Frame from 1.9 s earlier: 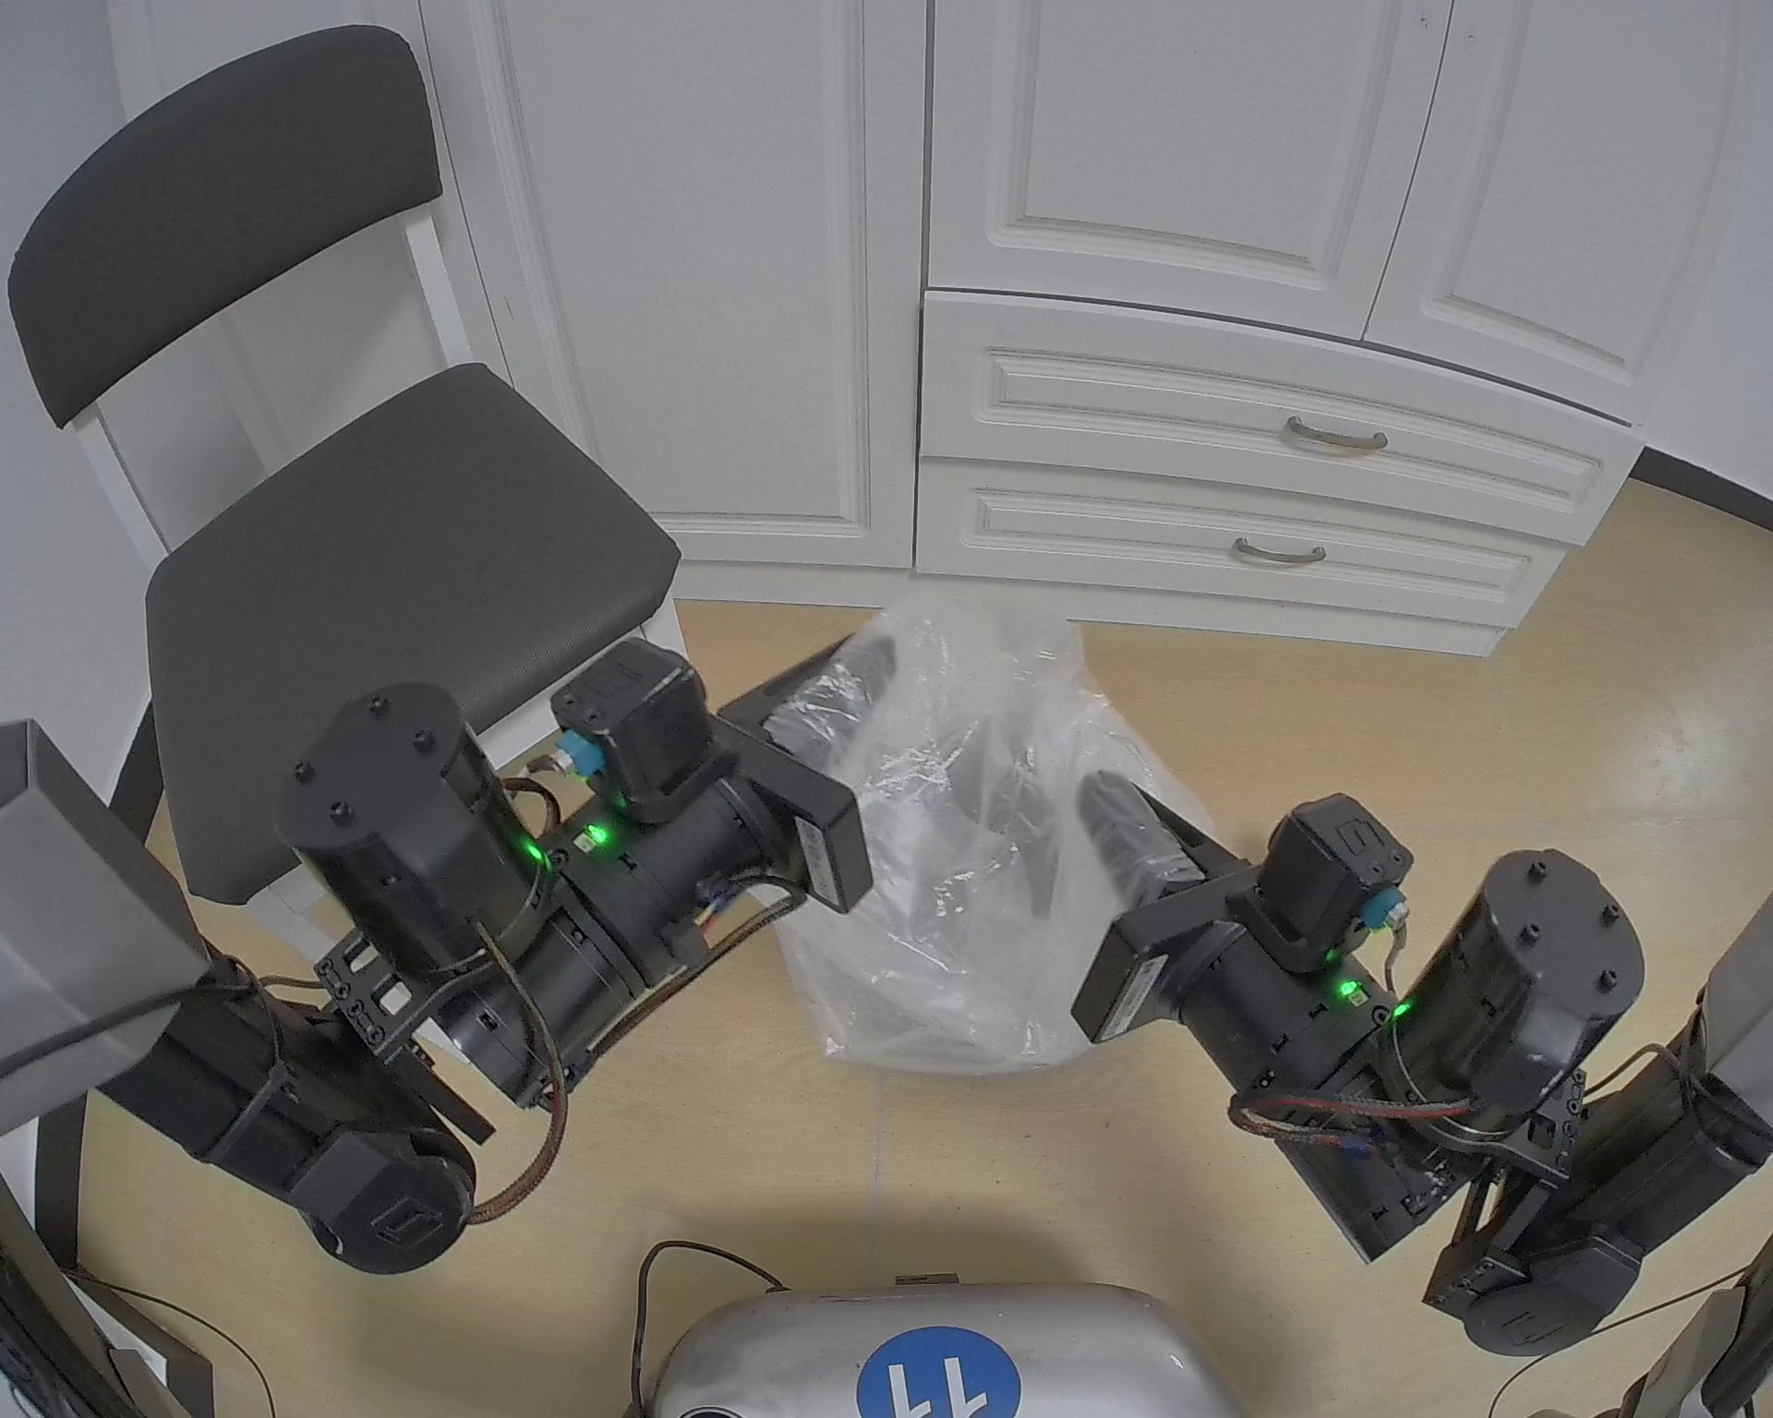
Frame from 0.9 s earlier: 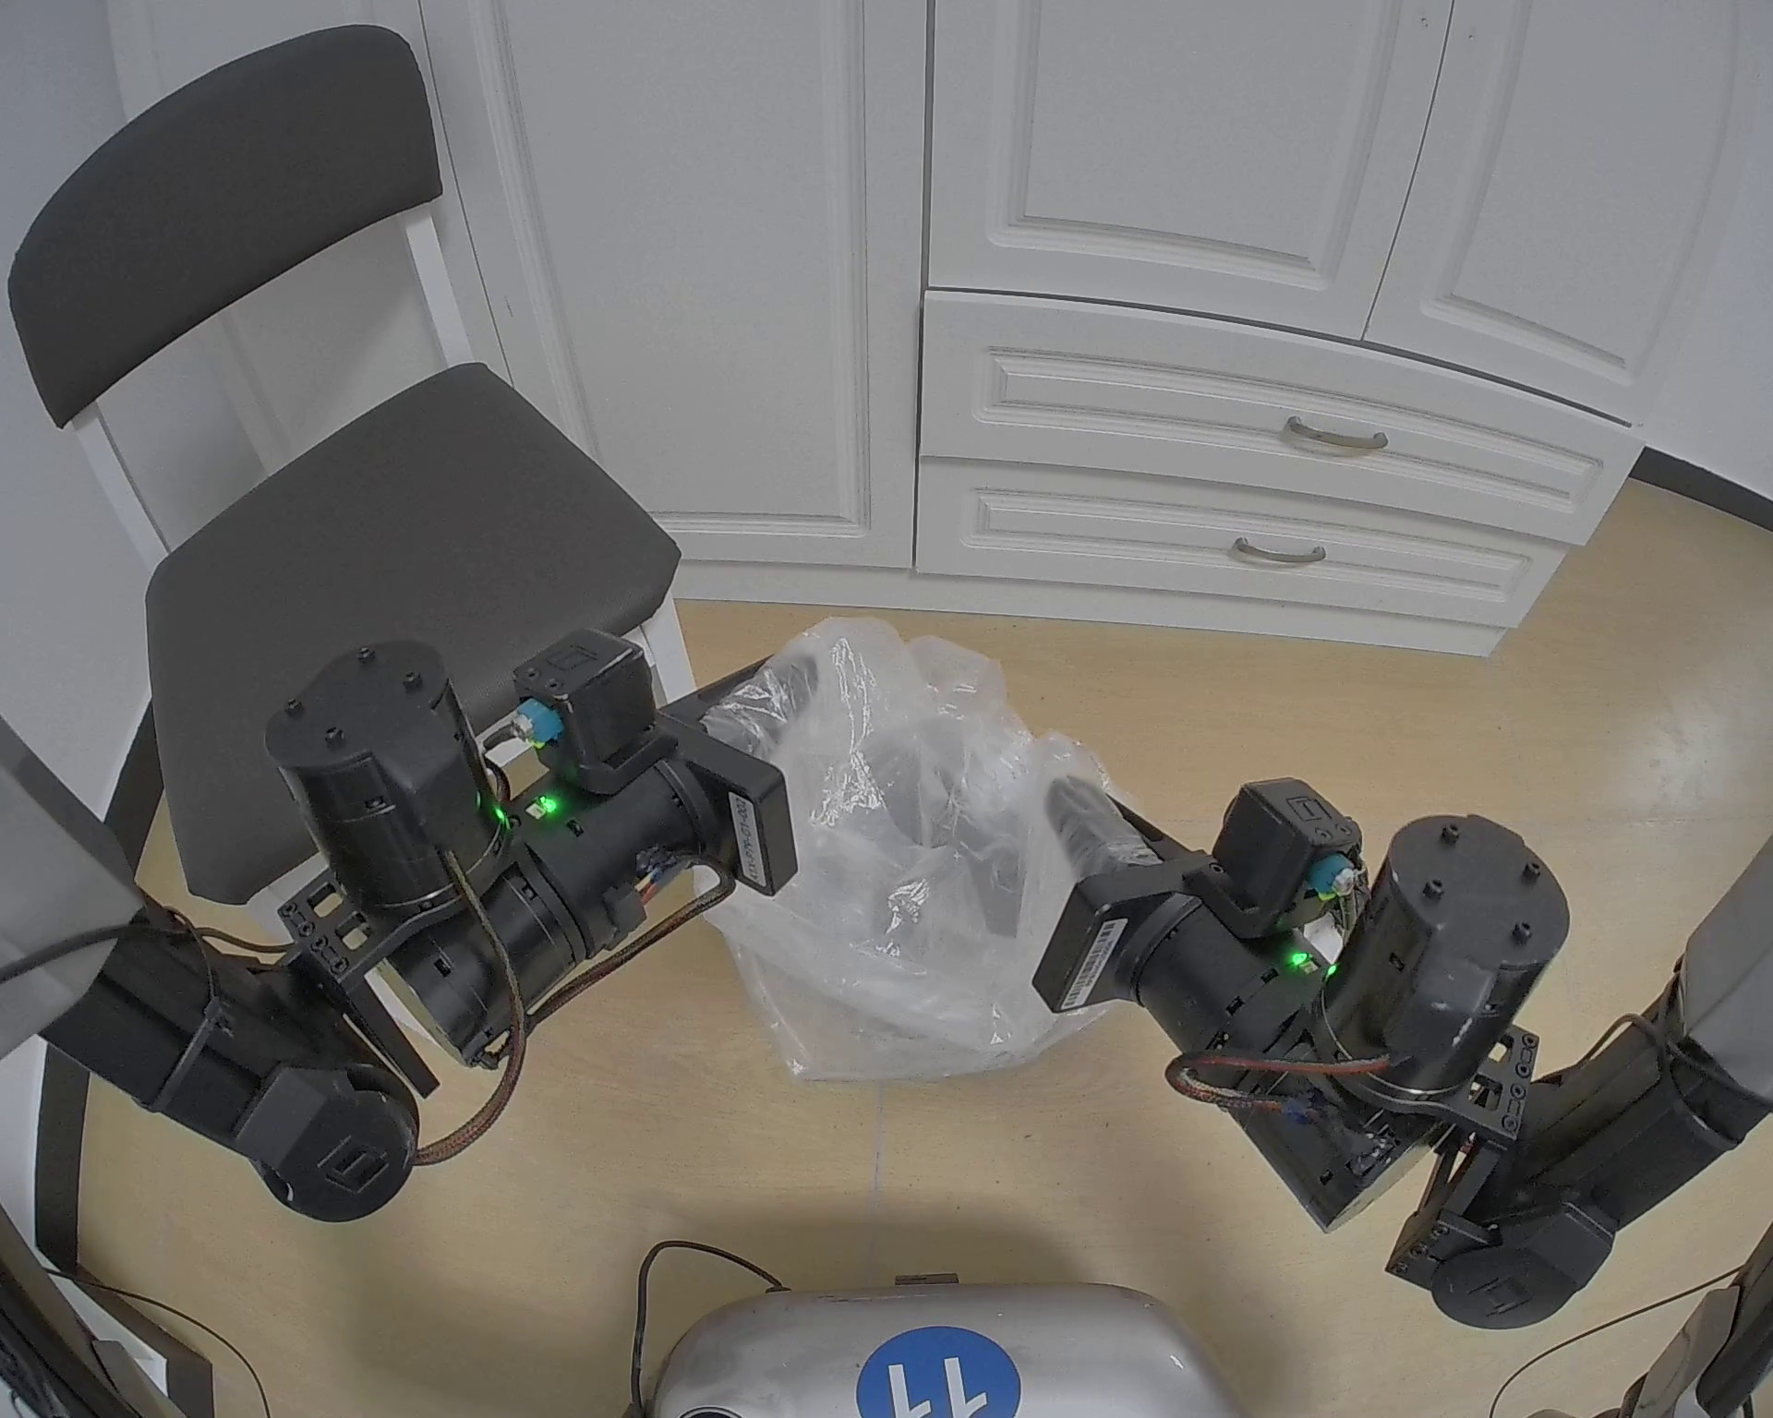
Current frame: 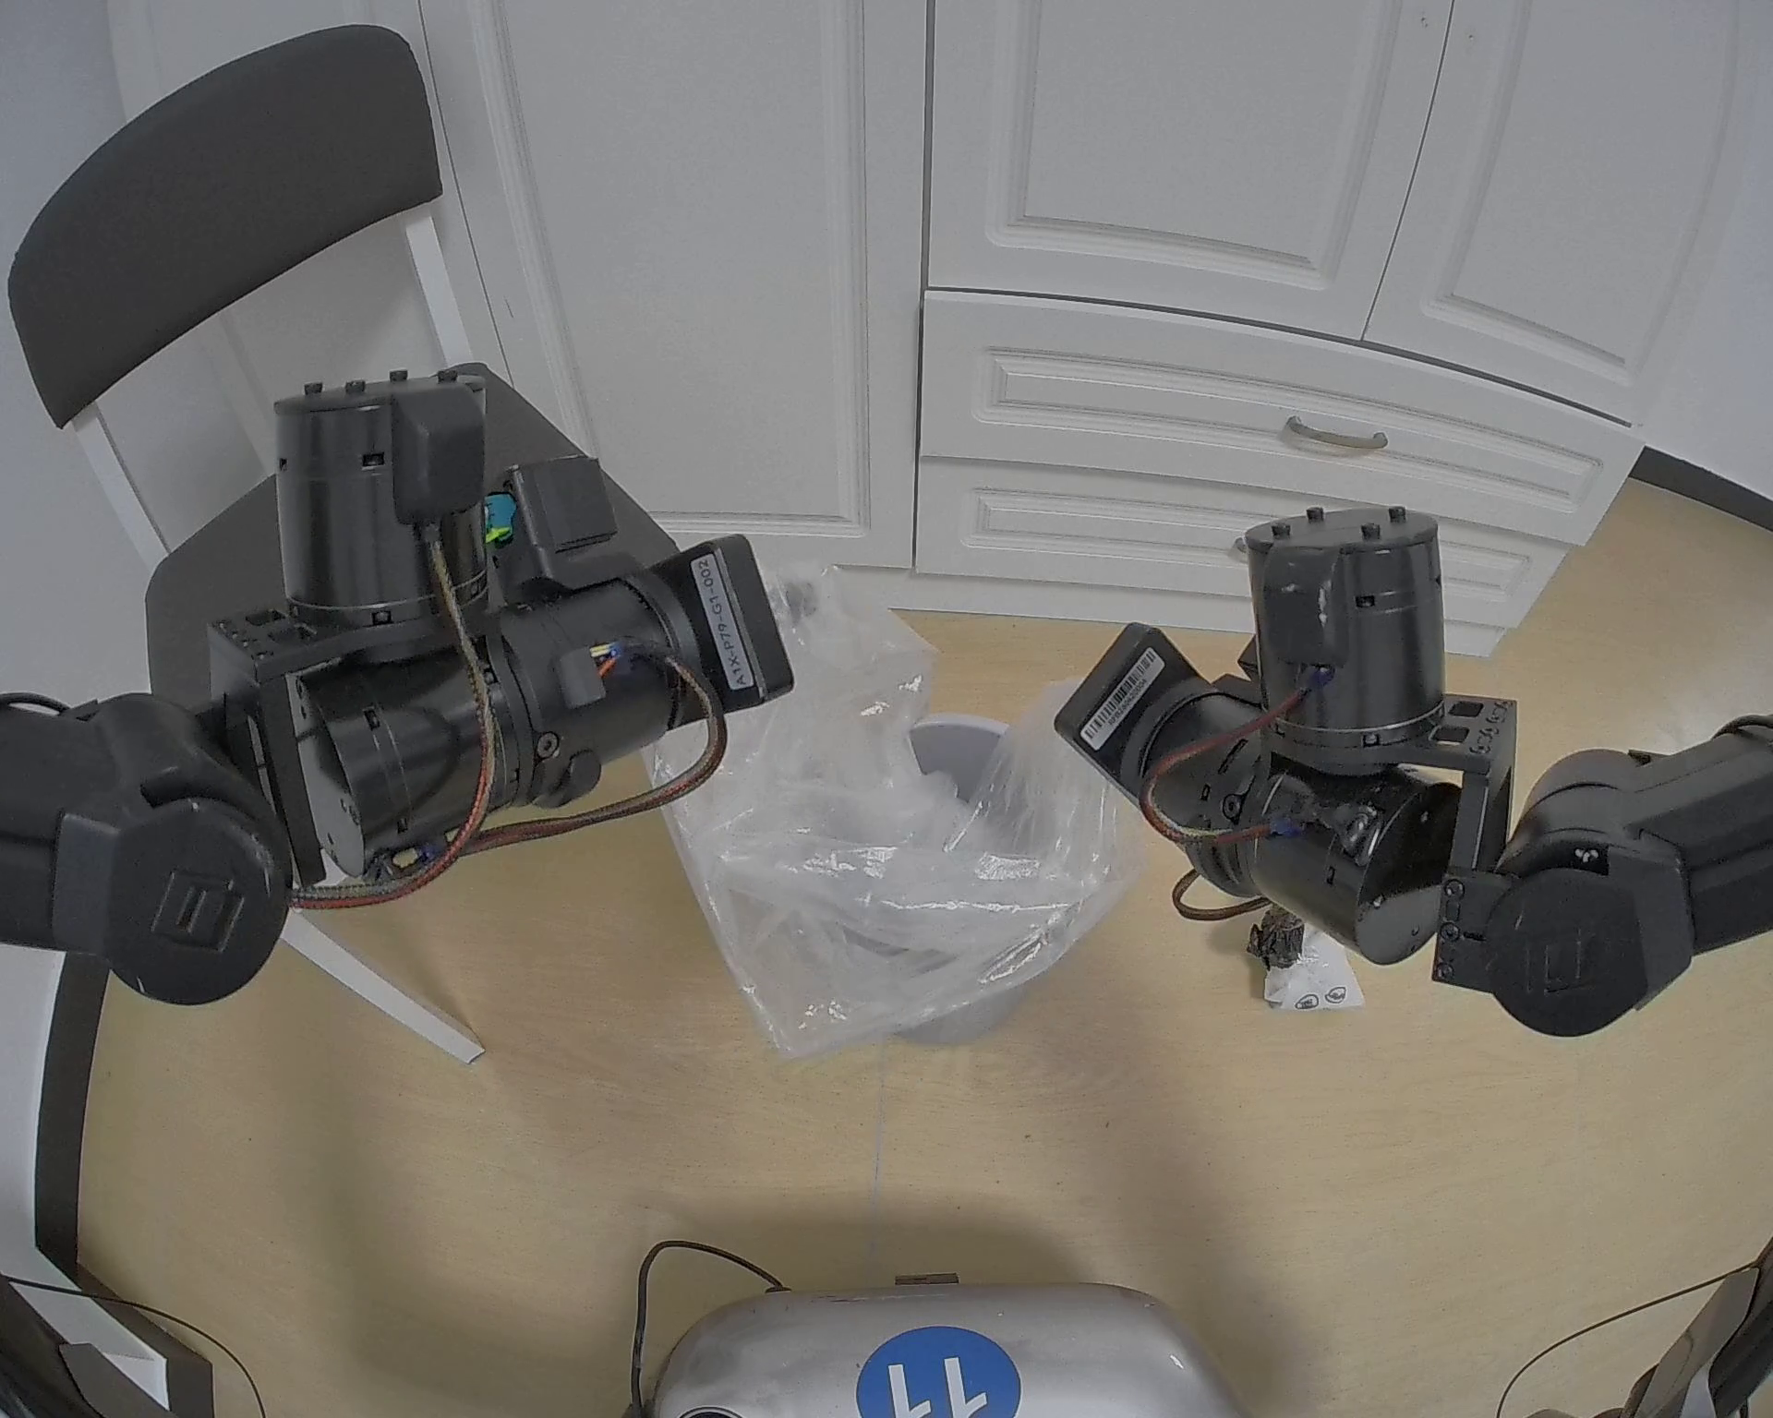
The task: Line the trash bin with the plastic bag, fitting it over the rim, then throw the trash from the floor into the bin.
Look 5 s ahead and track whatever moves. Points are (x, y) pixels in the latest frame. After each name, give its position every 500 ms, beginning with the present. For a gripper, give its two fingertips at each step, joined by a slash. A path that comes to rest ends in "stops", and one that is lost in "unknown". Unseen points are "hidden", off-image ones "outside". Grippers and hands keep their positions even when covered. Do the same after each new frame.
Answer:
clear plastic bag: (886, 823) (916, 852) (947, 883) (963, 904) (958, 911) (956, 914) (942, 911) (947, 906) (953, 928) (944, 940) (937, 950)
robot's left gripper: (799, 599)/(809, 595) (856, 638)/(866, 635) (925, 731)/(933, 729) (943, 762)/(951, 760) (901, 745)/(907, 742) (892, 795)/(898, 792) (812, 774)/(818, 773) (762, 784)/(769, 783) (720, 849)/(727, 850) (683, 897)/(690, 900) (662, 892)/(669, 895)
robot's right gripper: (1076, 707)/(1083, 713) (1063, 779)/(1070, 784) (1086, 807)/(1092, 812) (1074, 791)/(1079, 795) (1076, 806)/(1080, 810) (1078, 825)/(1082, 829) (1120, 832)/(1125, 834) (1178, 858)/(1184, 858) (1210, 942)/(1216, 940) (1224, 976)/(1230, 973) (1231, 1012)/(1237, 1009)

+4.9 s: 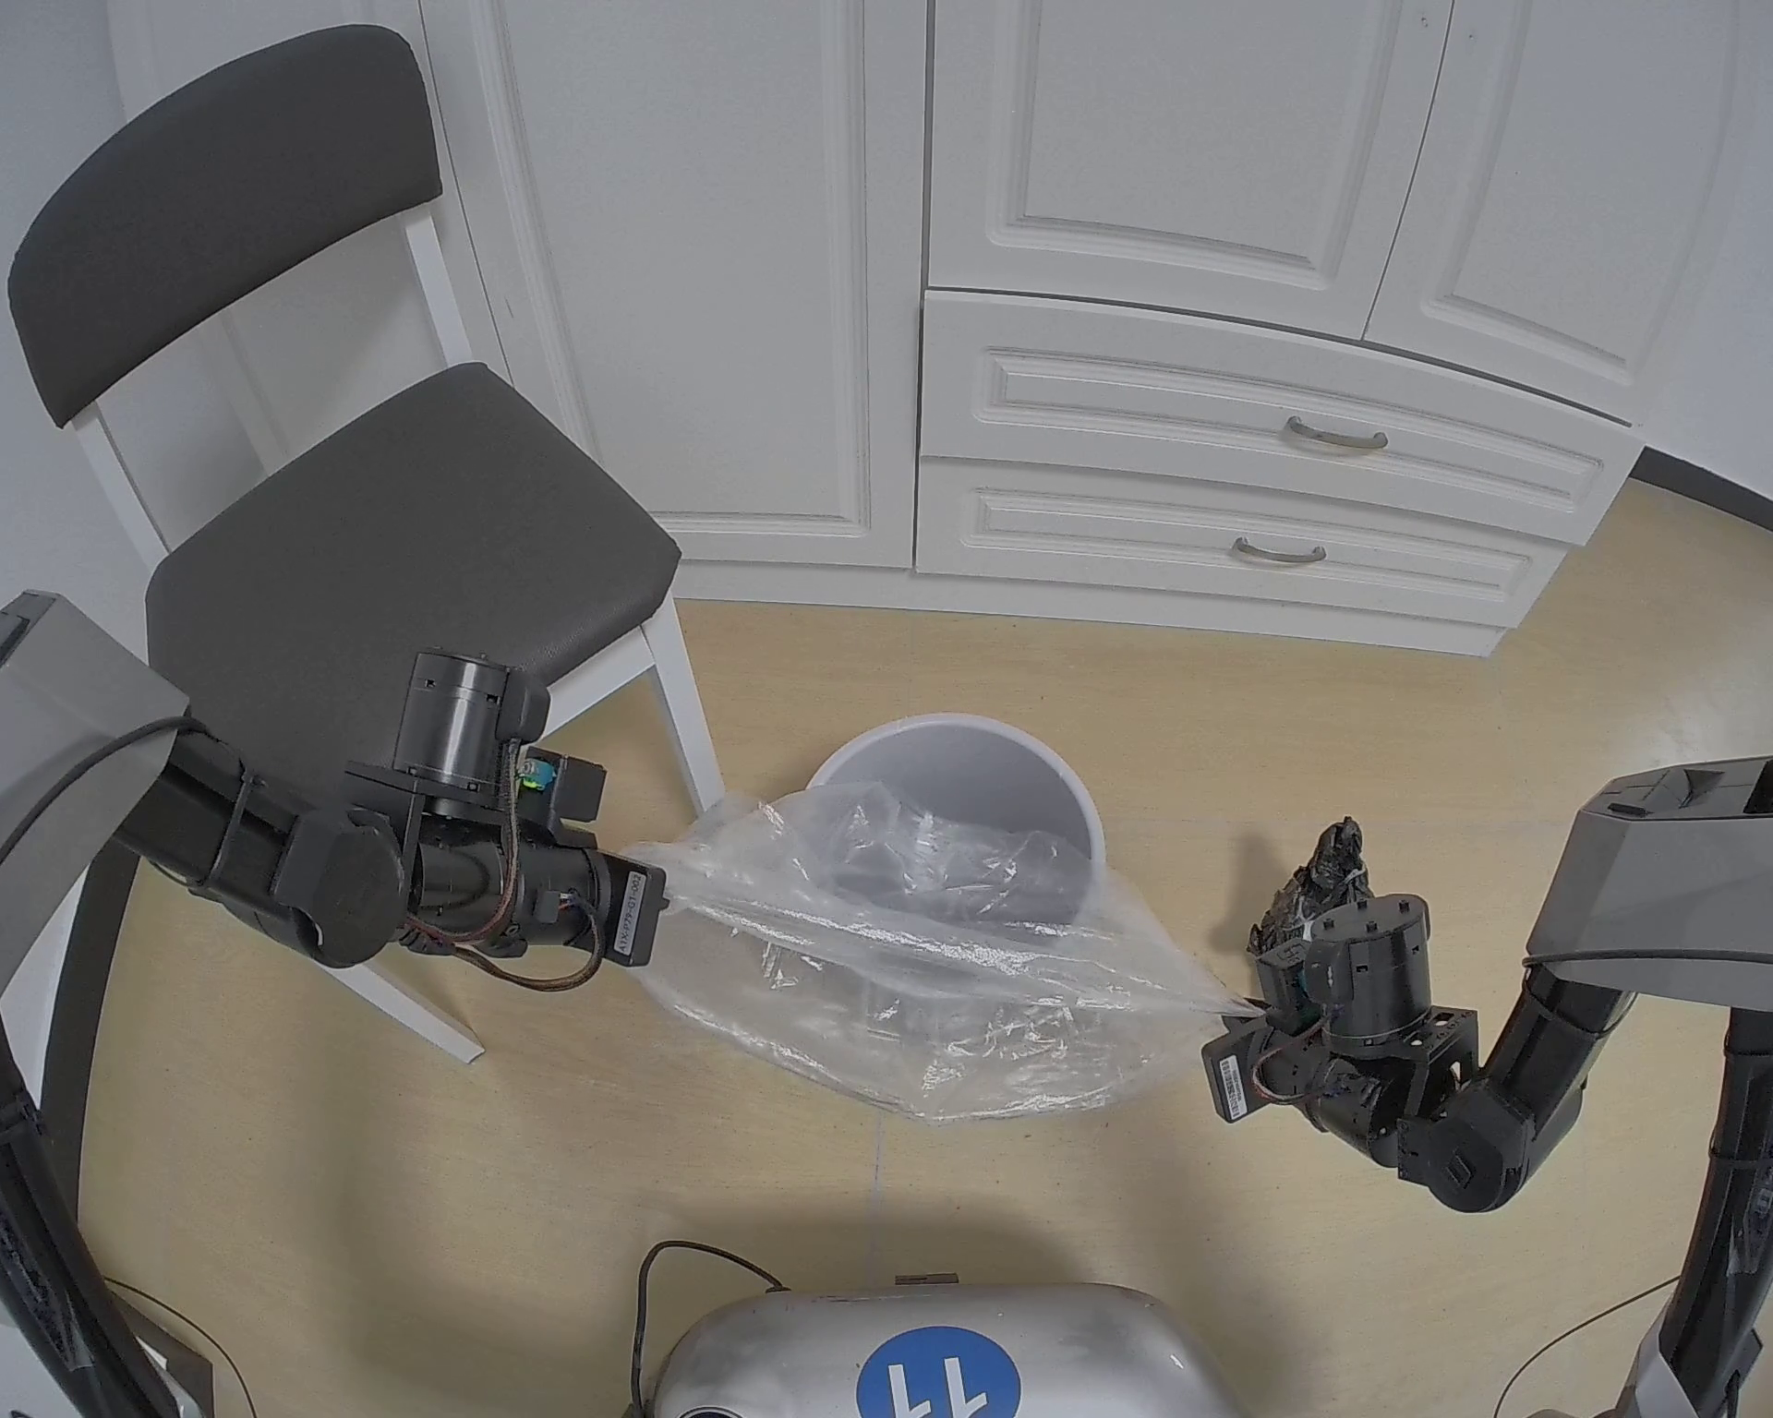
clear plastic bag: (936, 950) (942, 950) (942, 932) (956, 909) (961, 891) (953, 895) (952, 901) (950, 901) (955, 900) (964, 900) (972, 900)
robot's left gripper: (659, 893)/(666, 895) (690, 895)/(696, 897) (745, 826)/(752, 827) (753, 786)/(760, 785) (747, 796)/(753, 795) (712, 838)/(719, 838) (711, 864)/(718, 864) (718, 820)/(725, 819) stops
robot's right gripper: (1231, 1011)/(1237, 1008) (1208, 1004)/(1214, 1002) (1193, 928)/(1199, 927) (1218, 864)/(1224, 865) (1226, 797)/(1231, 798) (1218, 791)/(1224, 793) (1198, 845)/(1204, 847) (1185, 841)/(1213, 848) (1128, 891)/(1232, 896) (1213, 863)/(1301, 867) (1243, 858)/(1327, 860)

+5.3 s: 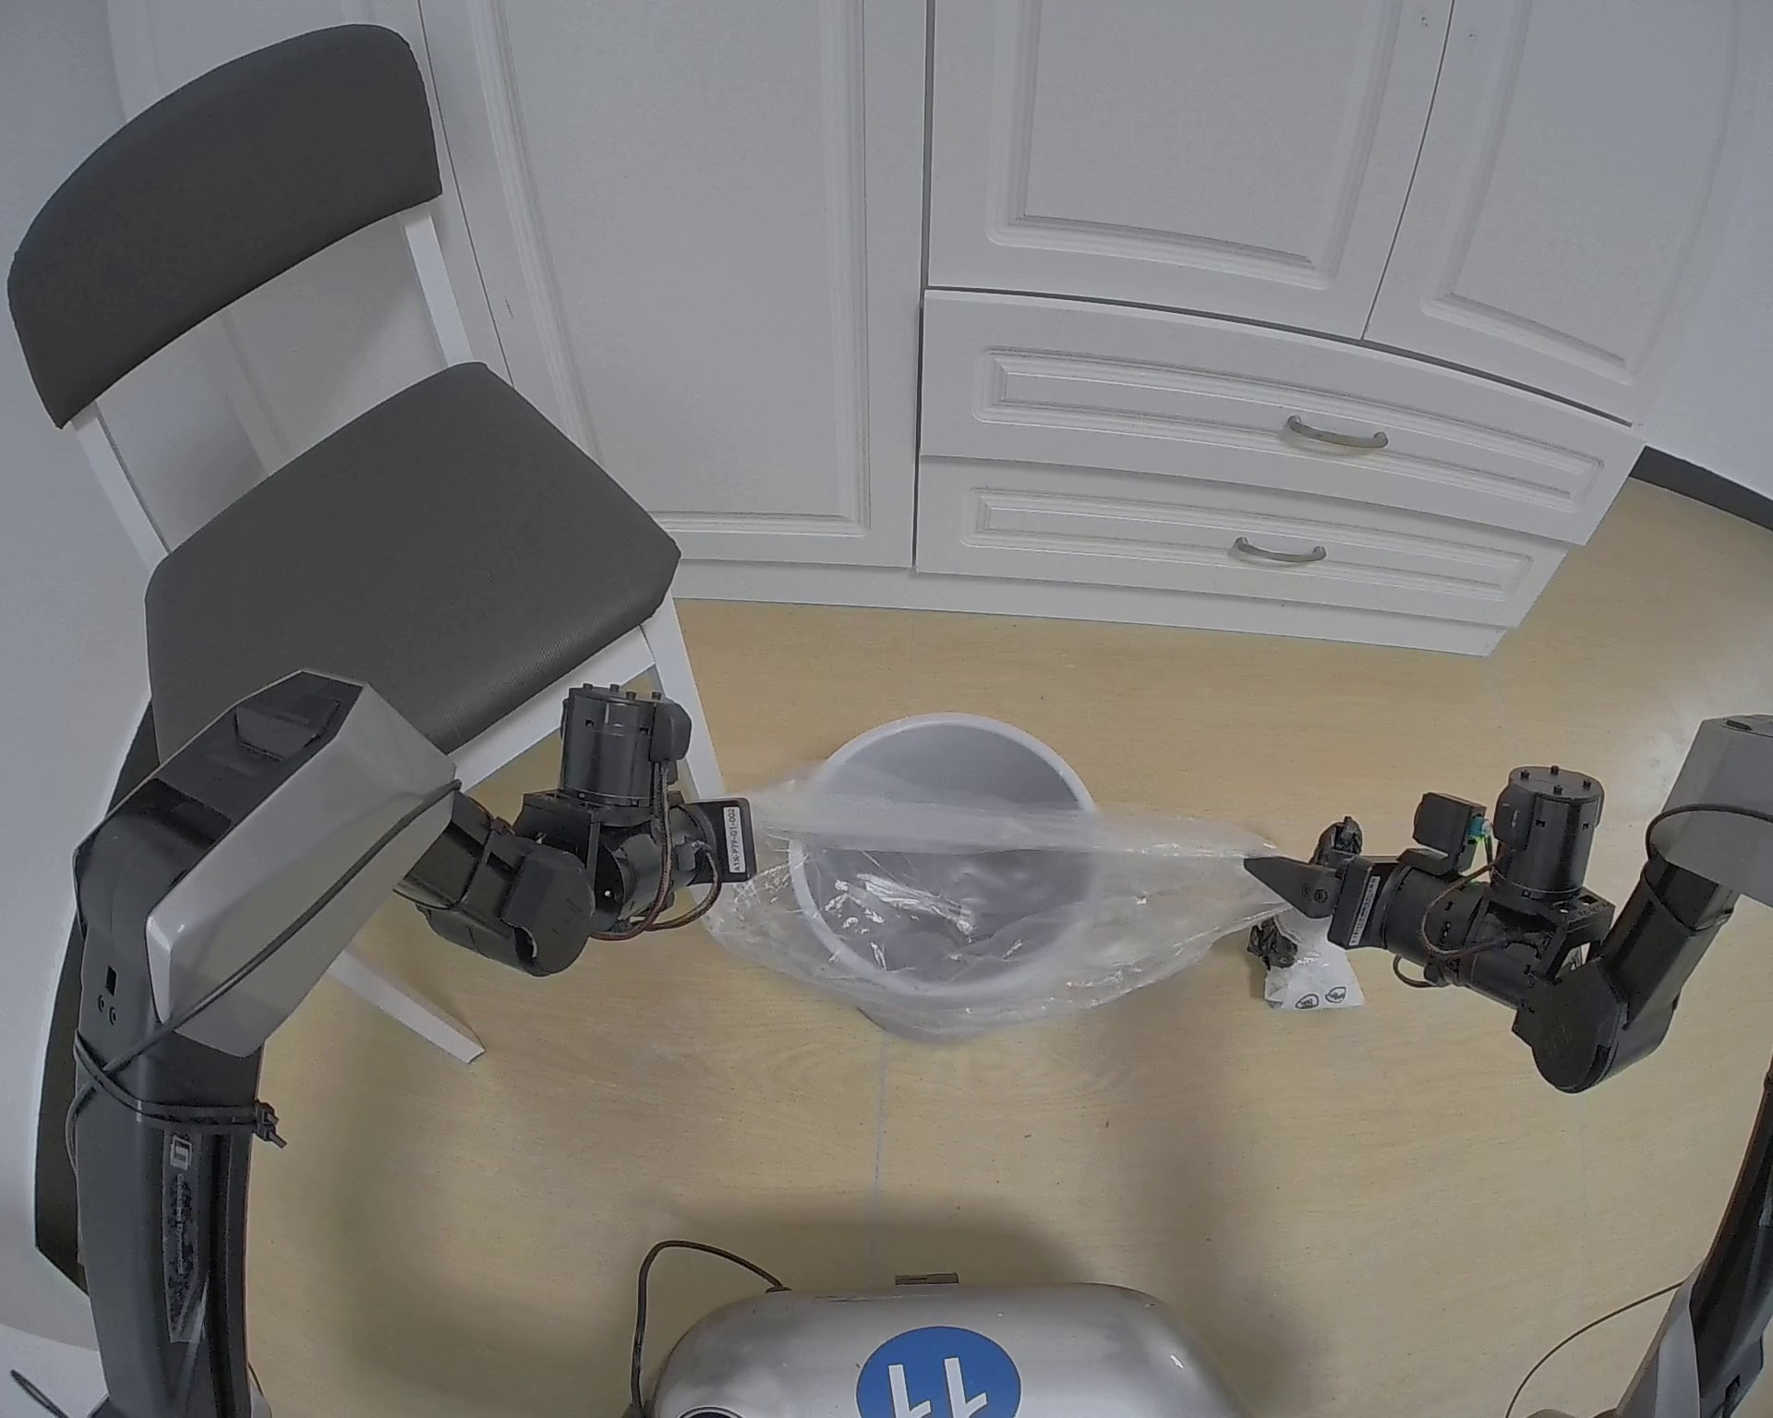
clear plastic bag: (975, 900) (975, 919) (970, 925) (961, 930) (953, 936) (947, 937) (944, 931) (942, 925) (947, 930) (942, 928) (940, 874)
robot's left gripper: (712, 822)/(719, 821) (727, 821)/(733, 820) (738, 816)/(744, 816) (648, 842)/(772, 851) (637, 908)/(740, 965) (623, 903)/(726, 957) (665, 858)/(782, 877) (674, 849)/(793, 867) (663, 833)/(783, 851) (660, 826)/(781, 843) (652, 782)/(776, 796)
robot's right gripper: (1252, 860)/(1332, 860) (1183, 952)/(1259, 917) (1117, 928)/(1229, 894) (1045, 970)/(1175, 913) (1031, 1008)/(1163, 943) (1017, 1046)/(1148, 976) (986, 1061)/(1119, 989) (893, 1008)/(1012, 899) (863, 959)/(969, 855) (956, 859)/(961, 854) (955, 670)/(962, 668)

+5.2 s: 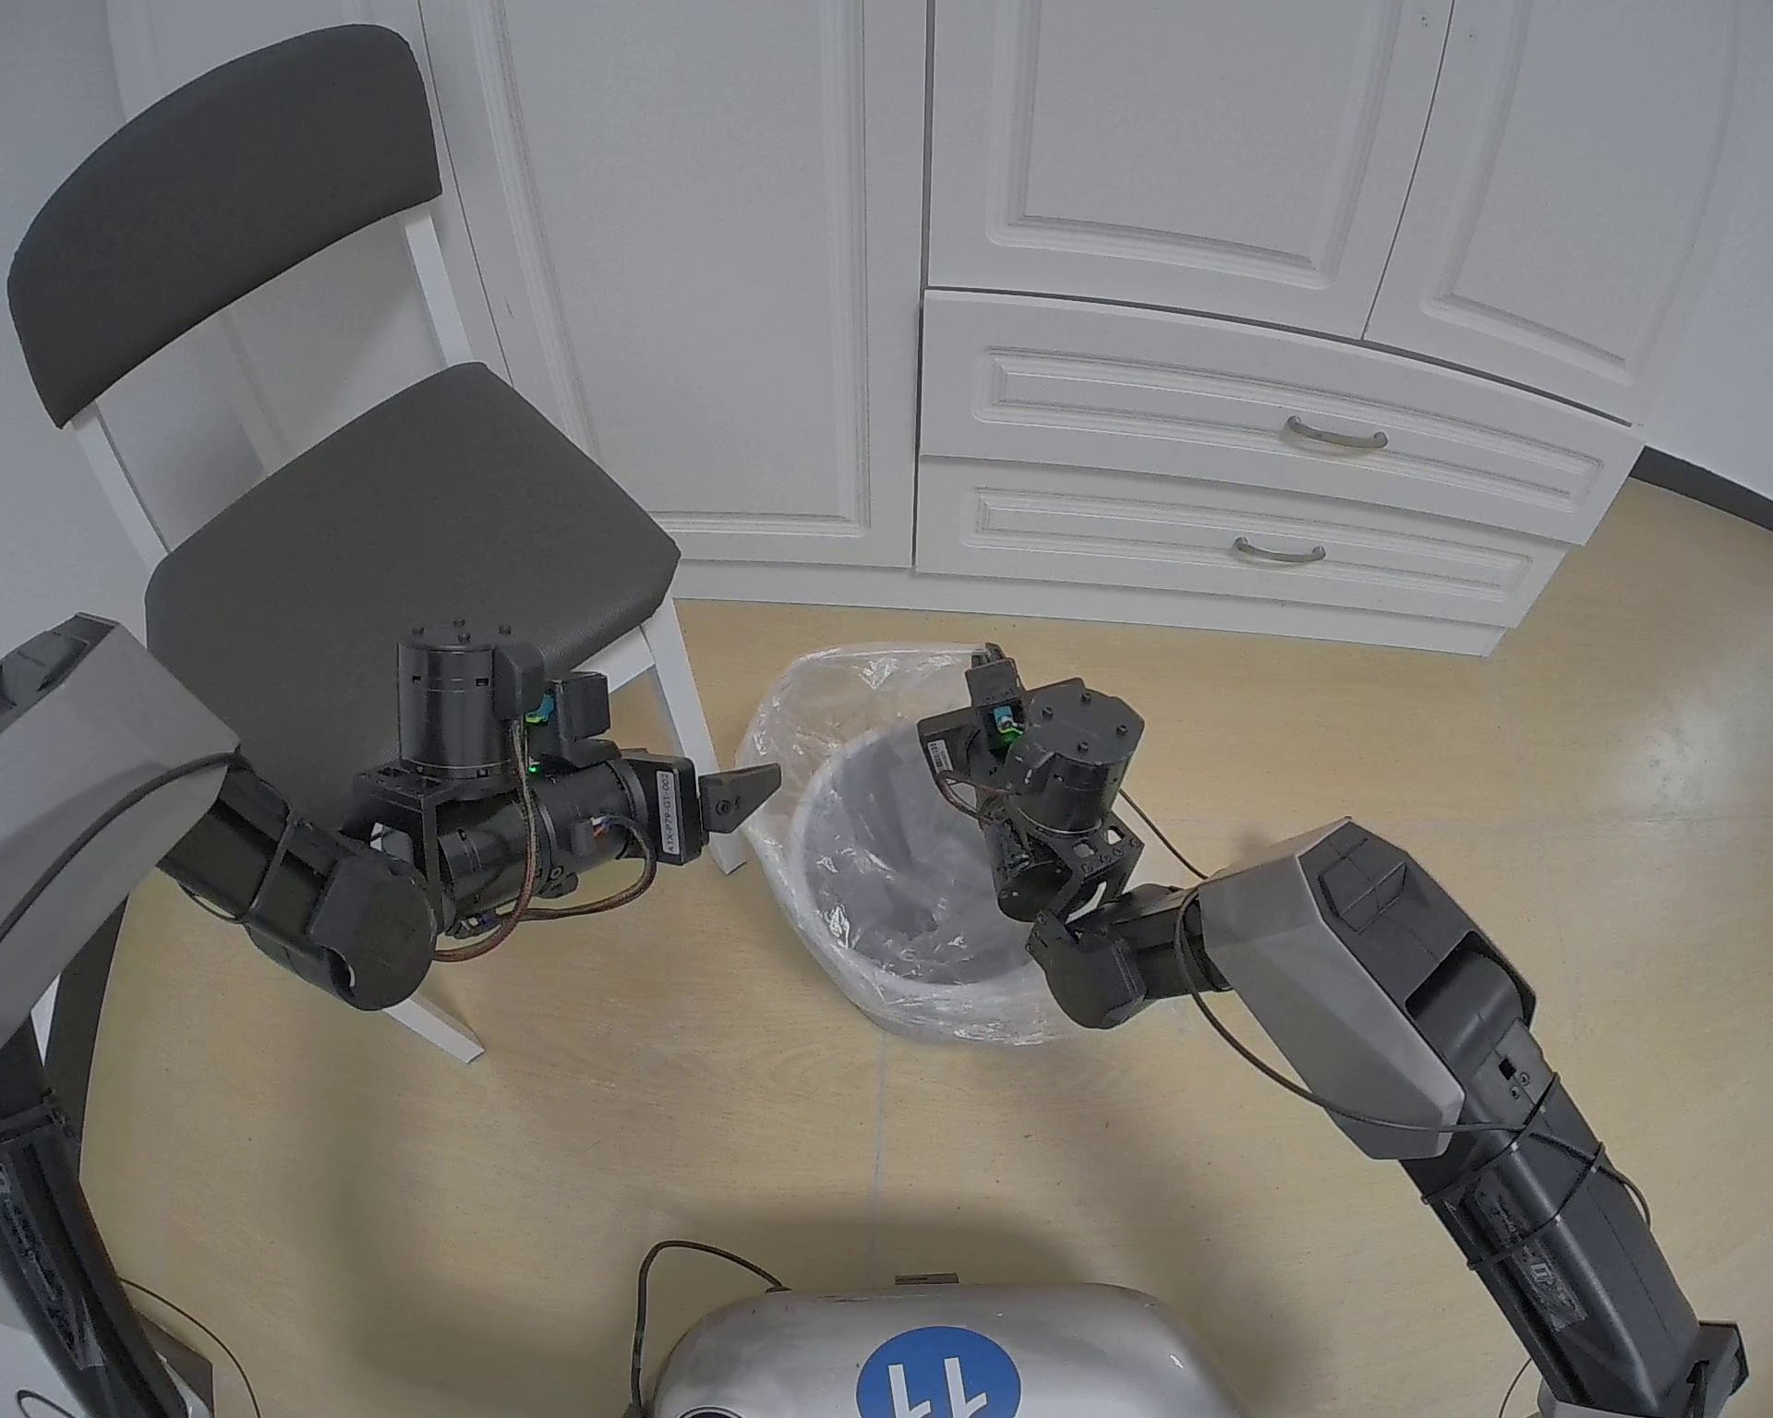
clear plastic bag: (939, 853) (944, 850) (948, 859) (952, 867) (951, 870) (949, 870) (947, 865) (947, 842) (958, 817) (955, 835) (953, 837)
robot's left gripper: (645, 757)/(772, 771) (641, 741)/(771, 755) (643, 740)/(773, 755) (648, 751)/(778, 767) (678, 803)/(809, 834) (697, 832)/(826, 860) (724, 821)/(847, 819) (724, 820)/(846, 814) (709, 798)/(831, 786) (711, 795)/(831, 780) (709, 778)/(829, 759)
robot's right gripper: (984, 654)/(990, 652) (1005, 651)/(1036, 644) (994, 616)/(1121, 587) (983, 733)/(1110, 701) (1024, 854)/(1163, 825) (1008, 871)/(1143, 852) (1054, 852)/(1180, 845) (1093, 738)/(1212, 756) (1127, 681)/(1236, 714) (1104, 737)/(1220, 759) (1104, 703)/(1224, 728)

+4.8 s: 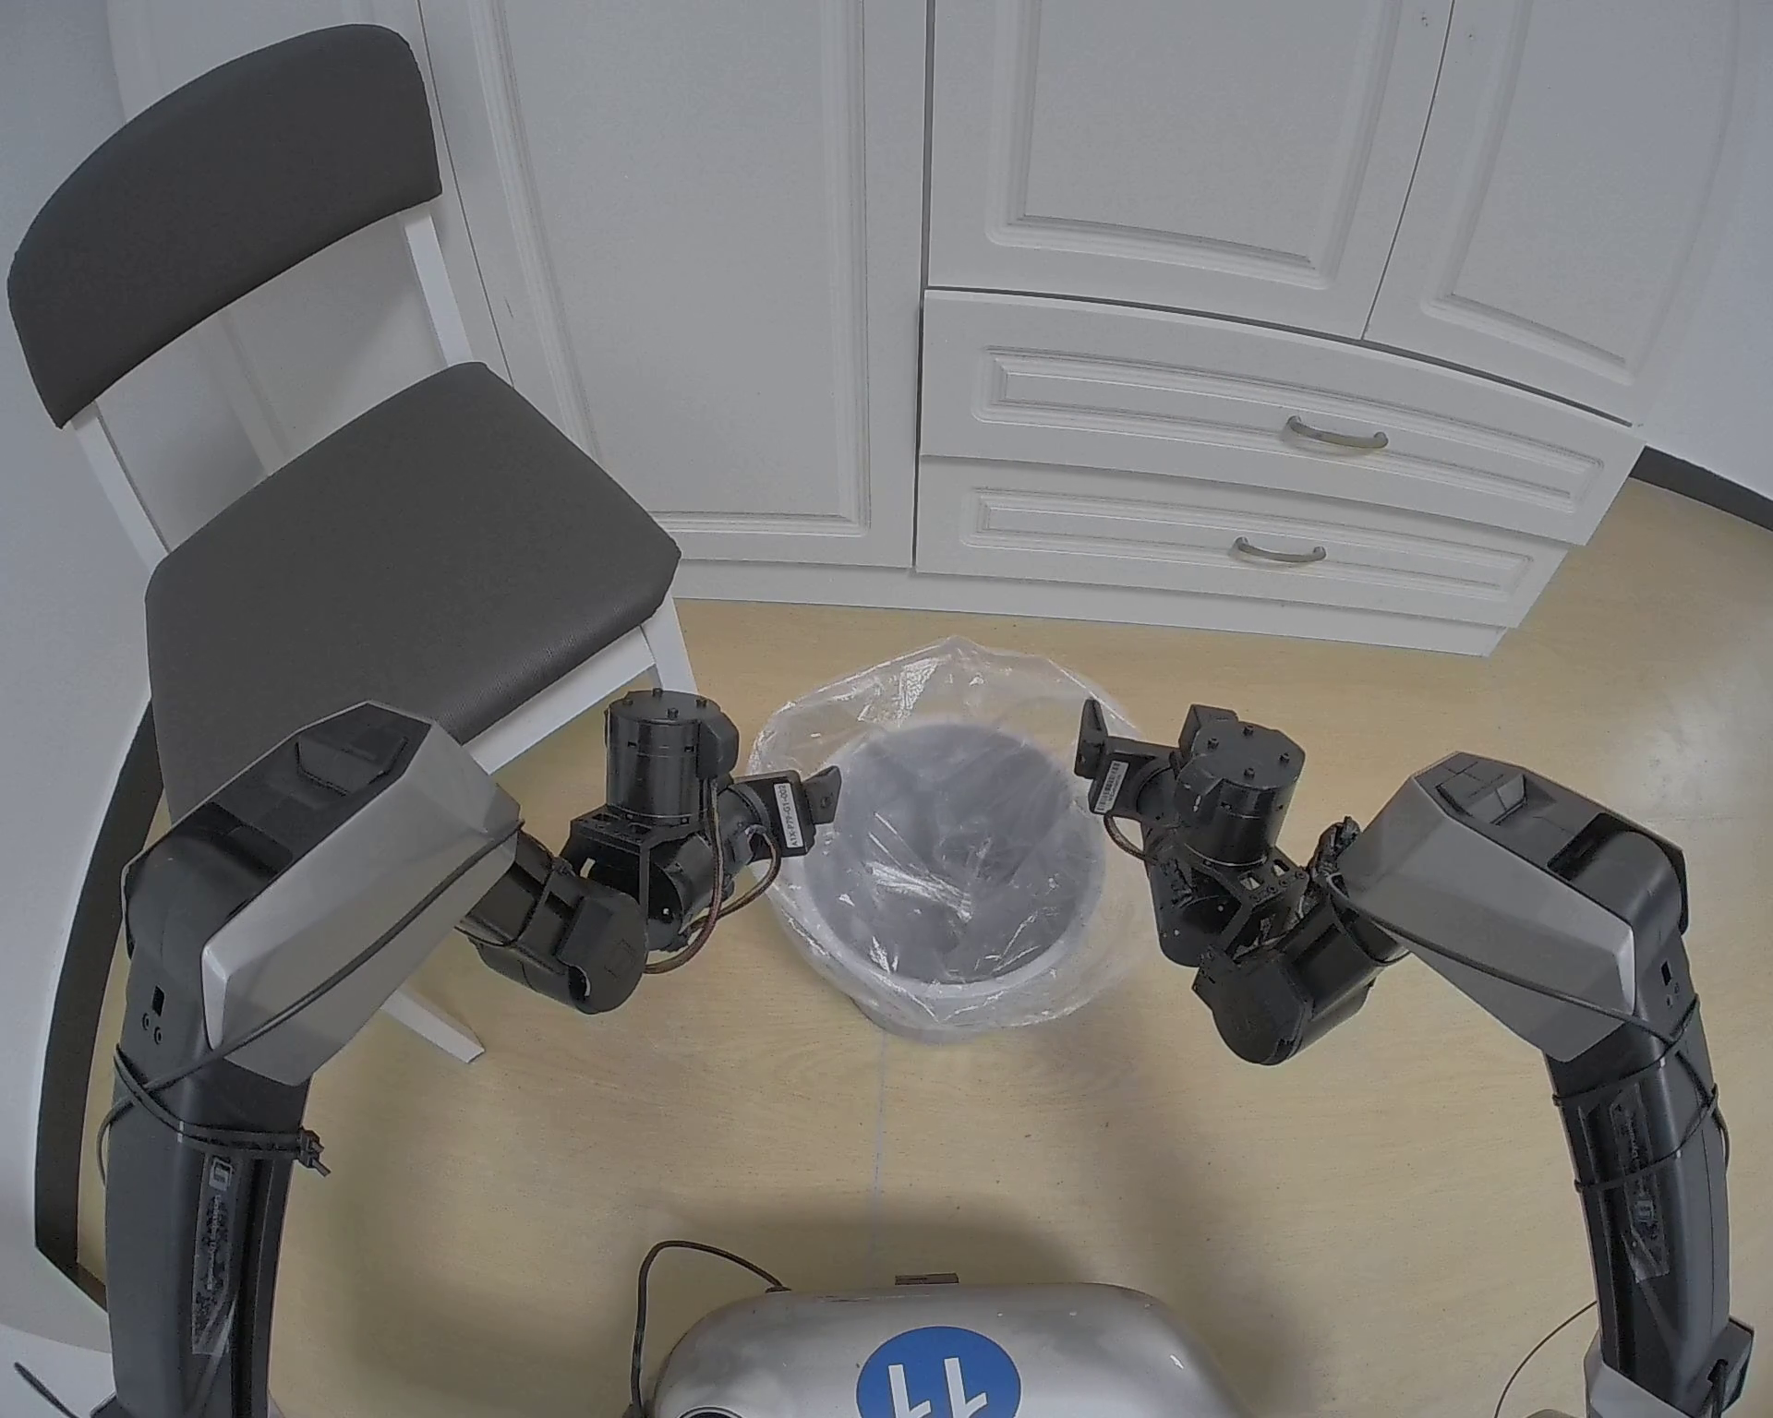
clear plastic bag: (950, 836) (958, 839) (958, 841) (958, 844) (958, 850) (961, 869) (970, 864) (974, 862) (973, 859) (968, 875) (962, 895)
robot's left gripper: (710, 788)/(830, 772) (701, 771)/(819, 749) (690, 764)/(803, 733) (690, 771)/(802, 738) (691, 795)/(802, 764) (696, 829)/(806, 799) (691, 813)/(802, 781) (685, 810)/(797, 779) (688, 793)/(797, 756) (690, 822)/(799, 789) (687, 850)/(796, 822)
robot's right gripper: (1099, 704)/(1221, 725) (1108, 709)/(1225, 735) (1122, 699)/(1229, 734) (1116, 731)/(1218, 769) (1117, 734)/(1218, 772) (1118, 732)/(1220, 770) (1133, 720)/(1234, 759) (1146, 721)/(1236, 773) (1139, 708)/(1224, 766) (1125, 740)/(1210, 795) (1123, 762)/(1209, 815)

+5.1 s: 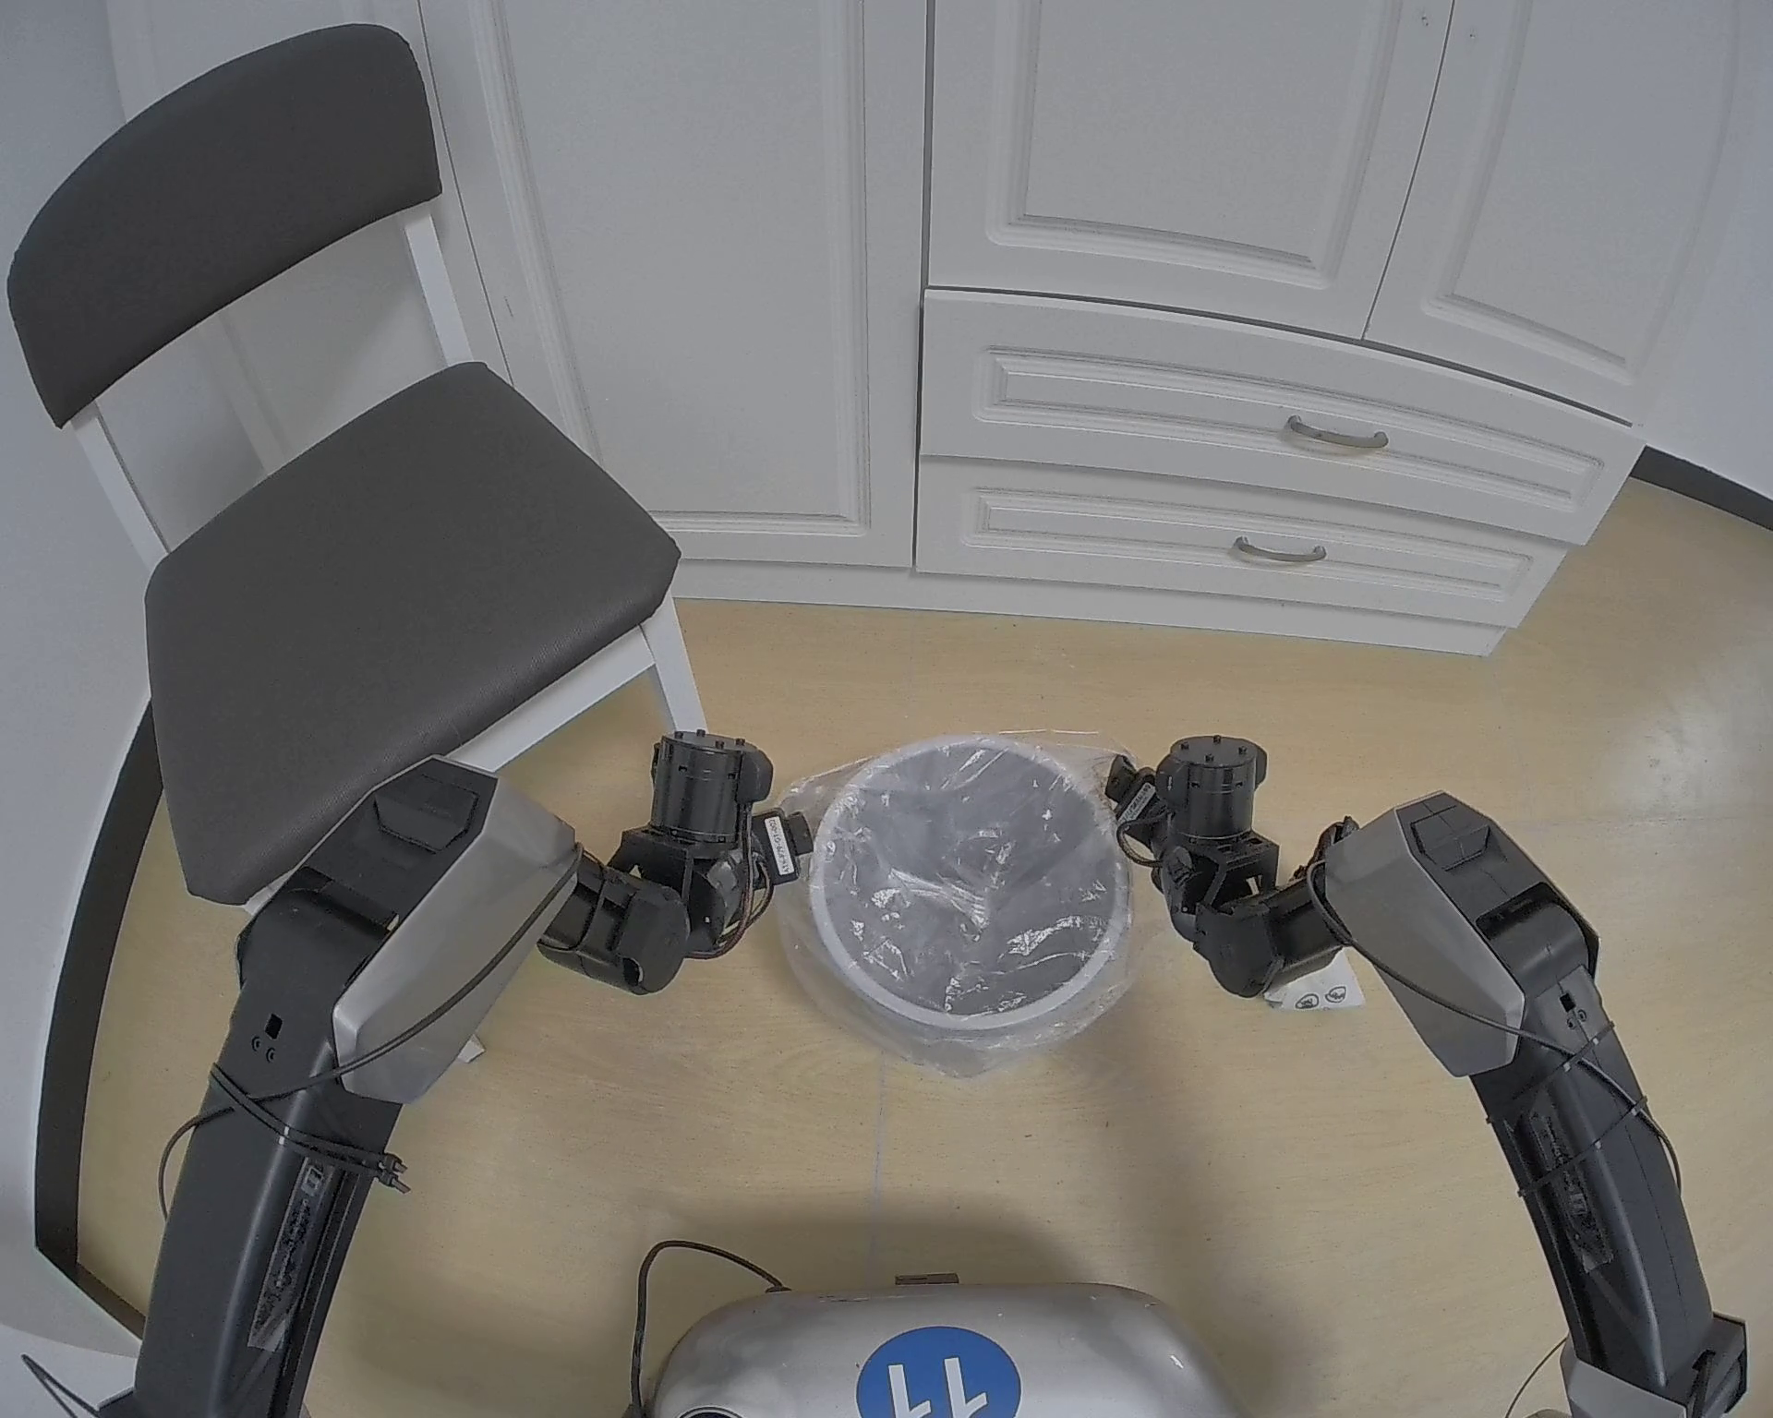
robot's left gripper: (686, 849)/(796, 820) (667, 855)/(788, 845) (666, 829)/(787, 818) (679, 867)/(794, 856) (688, 898)/(799, 883) (669, 872)/(782, 858) (654, 941)/(751, 973) (687, 896)/(788, 910) (695, 902)/(798, 911) (698, 907)/(803, 910) (671, 915)/(776, 930)
robot's right gripper: (1124, 761)/(1210, 813) (1132, 764)/(1226, 811) (1128, 743)/(1222, 791) (1123, 812)/(1212, 853) (1118, 854)/(1207, 892) (1124, 855)/(1213, 894) (1127, 864)/(1216, 902) (1126, 869)/(1214, 906) (1140, 881)/(1228, 917) (1152, 886)/(1240, 924) (1190, 879)/(1294, 896)

